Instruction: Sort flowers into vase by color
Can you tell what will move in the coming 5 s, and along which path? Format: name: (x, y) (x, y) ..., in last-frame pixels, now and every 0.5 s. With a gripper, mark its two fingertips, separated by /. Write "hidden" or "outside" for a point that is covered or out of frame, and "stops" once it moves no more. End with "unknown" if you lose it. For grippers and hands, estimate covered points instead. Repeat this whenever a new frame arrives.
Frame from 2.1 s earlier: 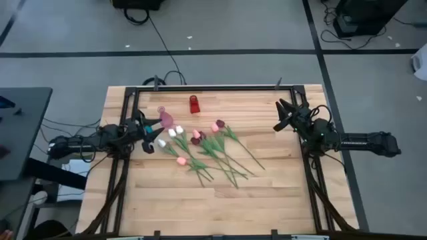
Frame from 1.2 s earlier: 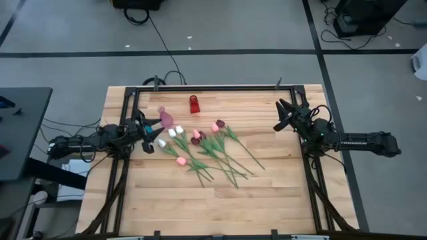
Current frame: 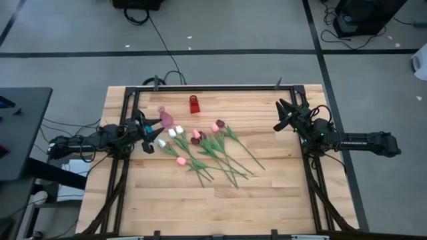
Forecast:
robot's left gripper: (162, 121)/(164, 129) (162, 121)/(164, 129) (162, 121)/(164, 129) (161, 120)/(164, 128) (158, 117)/(159, 124) (156, 114)/(157, 121) (176, 119)/(177, 124) (203, 147)/(207, 150) (214, 165)/(219, 164) (215, 163)/(221, 166) (214, 159)/(221, 161)
robot's right gripper: (276, 102)/(279, 99) (276, 102)/(279, 99) (276, 102)/(279, 99) (276, 102)/(279, 99) (276, 101)/(280, 99) (274, 105)/(276, 101) (269, 110)/(271, 106) (275, 102)/(278, 98) stops

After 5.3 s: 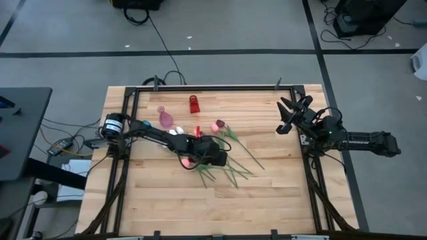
pink tulip: (209, 151) (209, 151) (209, 151) (216, 151) (216, 125) (208, 108) (186, 101) (165, 89) (155, 83) stops
robot's left gripper: (213, 160)/(220, 161) (213, 157)/(220, 157) (214, 157)/(221, 157) (216, 157)/(217, 157) (222, 136)/(222, 137) (207, 107)/(207, 108) (182, 101)/(182, 102) (163, 91)/(163, 92) (155, 87)/(155, 87) (154, 89)/(154, 89) (156, 93)/(157, 94)

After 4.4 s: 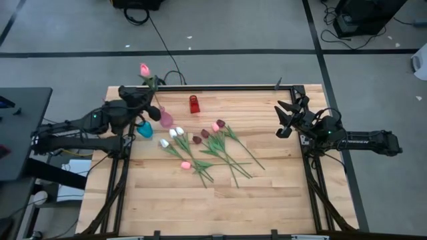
pink tulip: (151, 83) (152, 84) (156, 93) (157, 108) stops
robot's left gripper: (154, 89)/(155, 89) (155, 91)/(156, 91) (156, 94)/(159, 96) (151, 104)/(158, 108) (150, 112)/(156, 117) (165, 125)/(168, 131) (182, 146)/(186, 152) (198, 160)/(205, 161) (210, 151)/(216, 156) (202, 142)/(208, 150) (206, 147)/(210, 156)
robot's right gripper: (274, 106)/(277, 101) (274, 106)/(277, 101) (274, 106)/(277, 101) (274, 106)/(277, 101) (274, 106)/(277, 101) (274, 106)/(277, 101) (274, 107)/(277, 101) (274, 106)/(277, 101) (271, 112)/(273, 106) (243, 124)/(244, 118) (233, 146)/(234, 141)

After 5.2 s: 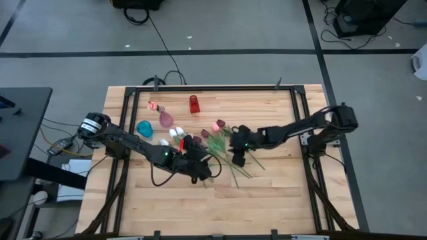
robot's left gripper: (208, 148)/(212, 156) (209, 148)/(213, 156) (209, 148)/(213, 156) (209, 150)/(214, 158) (209, 153)/(214, 160) (221, 151)/(225, 158) (220, 152)/(225, 158) (219, 152)/(223, 159) (218, 153)/(223, 160) (221, 152)/(225, 158) (227, 152)/(231, 159)
robot's right gripper: (228, 151)/(229, 146) (226, 155)/(227, 150) (224, 156)/(225, 152) (227, 150)/(227, 150) (232, 142)/(232, 142) (231, 136)/(231, 135) (235, 144)/(236, 141) (231, 152)/(232, 147) (231, 148)/(231, 148) (235, 132)/(235, 132) (238, 140)/(238, 139)

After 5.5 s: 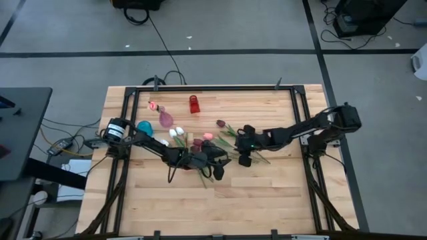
pink tulip: (228, 147) (228, 148) (228, 143) (230, 144) (230, 146) (228, 147) (227, 144) (209, 138) (178, 127) (157, 114) (147, 109)
robot's left gripper: (227, 153)/(231, 160) (226, 155)/(229, 162) (226, 155)/(230, 162) (235, 146)/(238, 155) (239, 144)/(242, 154) (240, 144)/(241, 147) (240, 147)/(240, 147) (216, 138)/(216, 138) (184, 128)/(184, 129) (162, 120)/(162, 121) (153, 115)/(153, 115)
robot's right gripper: (234, 150)/(234, 146) (230, 148)/(231, 145) (232, 133)/(232, 132) (234, 140)/(234, 139) (233, 149)/(233, 148) (232, 148)/(232, 147) (232, 150)/(232, 147) (241, 135)/(241, 128) (241, 126)/(242, 119) stops

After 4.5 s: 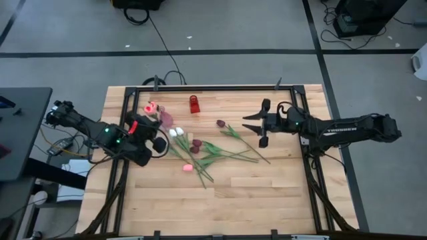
pink tulip: (158, 111) (158, 111) (158, 111) (158, 111) (158, 111) (158, 111) (158, 112) (162, 111) (169, 111) stops
pink tulip: (157, 114) (147, 109) (137, 104) (127, 99) (119, 99) (125, 101) (142, 106) (151, 104) (160, 103) (165, 105) (164, 105)
robot's left gripper: (162, 120)/(162, 121) (153, 115)/(153, 115) (148, 104)/(149, 104) (141, 101)/(142, 101) (139, 101)/(140, 101) (143, 102)/(144, 102) (154, 110)/(155, 110) (158, 109)/(159, 109) (165, 110)/(166, 110) (170, 111)/(170, 111) (164, 112)/(165, 112)

